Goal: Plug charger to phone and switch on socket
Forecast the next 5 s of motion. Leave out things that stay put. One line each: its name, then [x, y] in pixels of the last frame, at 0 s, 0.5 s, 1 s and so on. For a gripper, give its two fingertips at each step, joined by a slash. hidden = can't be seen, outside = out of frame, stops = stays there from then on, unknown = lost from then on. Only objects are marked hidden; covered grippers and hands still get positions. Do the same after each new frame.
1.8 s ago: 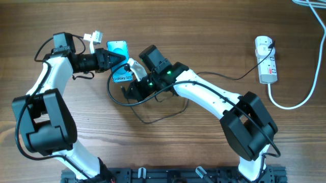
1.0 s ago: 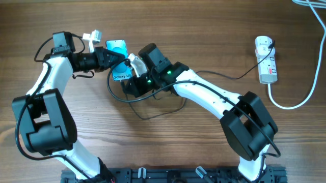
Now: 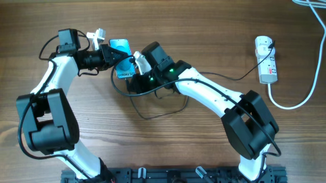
robot's left gripper: [126, 55]/[127, 55] [126, 55]/[127, 55] [128, 55]/[128, 55] [128, 57]/[128, 57] [128, 55]/[128, 55] [127, 53]/[127, 53] [126, 50]/[126, 50] [129, 54]/[129, 54] [134, 58]/[134, 58] stops
robot's right gripper: [129, 89]/[129, 89] [130, 88]/[130, 88] [130, 88]/[130, 88] [130, 88]/[130, 88] [129, 85]/[129, 85] [128, 83]/[128, 83] [126, 80]/[127, 80] [125, 79]/[132, 78] [129, 86]/[138, 85] [129, 95]/[135, 94] [129, 93]/[129, 93]

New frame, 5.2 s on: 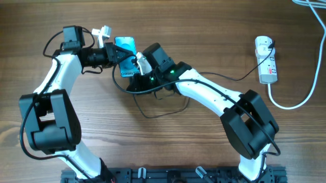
blue-screen Galaxy smartphone: [127, 57] [126, 57] [132, 64] [151, 71] [158, 75] [158, 77] [165, 79] stops
black charger cable: [189, 92] [188, 92] [193, 95] [200, 95] [203, 96] stops
robot's left gripper: [132, 54]/[132, 54] [131, 55]/[131, 55] [135, 61]/[135, 61] [157, 71]/[157, 70] [159, 73]/[160, 73] [159, 75]/[161, 74] [156, 75]/[162, 73] [155, 72]/[155, 72] [137, 74]/[157, 67] stops
robot's right gripper: [128, 89]/[128, 89] [117, 84]/[133, 82] [158, 67]/[175, 73] [187, 64]/[208, 69] [186, 57]/[207, 61] [186, 56]/[207, 61] [186, 56]/[207, 61] [186, 56]/[207, 61] [187, 67]/[193, 69] [239, 70]/[239, 71] [245, 62]/[269, 74]

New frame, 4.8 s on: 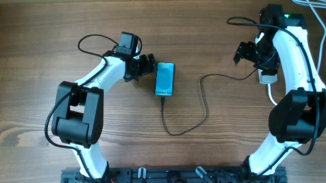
robot's right gripper: [237, 63]/[262, 73] [265, 54]/[285, 71] [278, 37]/[296, 56] [293, 56]/[308, 77] [286, 58]/[299, 79] [279, 60]/[292, 80] [275, 59]/[287, 79] [276, 58]/[289, 77] [274, 58]/[286, 78] [274, 59]/[285, 78] [272, 59]/[283, 79]

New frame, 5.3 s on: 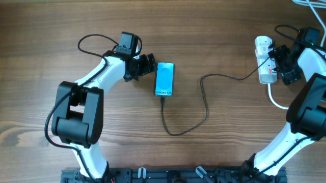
robot's left gripper: [137, 74]/[157, 67] [137, 74]/[157, 67] [137, 74]/[157, 67] [137, 74]/[157, 67] [137, 74]/[157, 67] [141, 58]/[163, 52] [126, 68]/[148, 66] [118, 99]/[138, 98] [91, 100]/[115, 97] [80, 98]/[108, 96] [80, 98]/[108, 96]
robot's right gripper: [271, 59]/[283, 79] [266, 61]/[282, 77] [270, 58]/[288, 73] [278, 48]/[295, 63] stops

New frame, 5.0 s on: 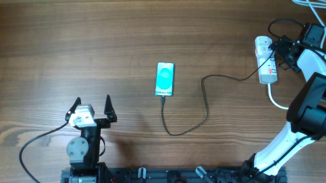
robot's right gripper: [277, 47]/[294, 62] [277, 47]/[294, 62] [274, 44]/[294, 57] [219, 18]/[248, 23] [237, 68]/[263, 75] [234, 85]/[260, 90] [232, 97]/[257, 101] [235, 94]/[260, 97] [240, 91]/[266, 94] stops

